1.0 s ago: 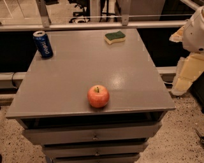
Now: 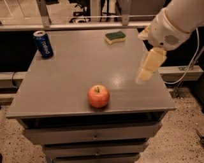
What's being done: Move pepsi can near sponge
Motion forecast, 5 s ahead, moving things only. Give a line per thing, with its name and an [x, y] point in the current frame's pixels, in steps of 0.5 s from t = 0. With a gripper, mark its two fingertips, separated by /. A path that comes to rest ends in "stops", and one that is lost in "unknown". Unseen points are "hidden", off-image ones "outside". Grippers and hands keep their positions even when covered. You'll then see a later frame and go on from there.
blue pepsi can: [43, 45] [43, 45] [43, 45] [43, 45] [43, 45] [43, 45] [43, 45] [43, 45] [43, 45] [46, 43] [54, 37]
robot gripper: [140, 81]/[139, 36] [113, 70]/[115, 29] [100, 64]/[104, 25] [84, 62]/[91, 26] [69, 60]/[79, 28] [54, 58]/[67, 29] [45, 56]/[58, 29] [38, 55]/[51, 30] [33, 53]/[45, 35] [38, 47]/[45, 37] [46, 42]/[53, 31]

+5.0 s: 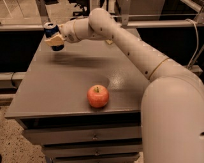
blue pepsi can: [54, 37] [69, 33] [78, 31] [95, 28] [115, 25] [129, 24] [136, 27] [136, 29] [135, 32] [133, 32] [130, 33]
robot gripper: [46, 42]/[53, 31] [62, 39]/[68, 27] [70, 37]/[76, 26] [87, 34]/[93, 22] [106, 30]/[111, 19] [120, 29]/[124, 18] [127, 30]/[132, 21] [127, 32]/[131, 24] [127, 34]/[131, 26] [124, 35]/[129, 26] [118, 37]/[128, 25]

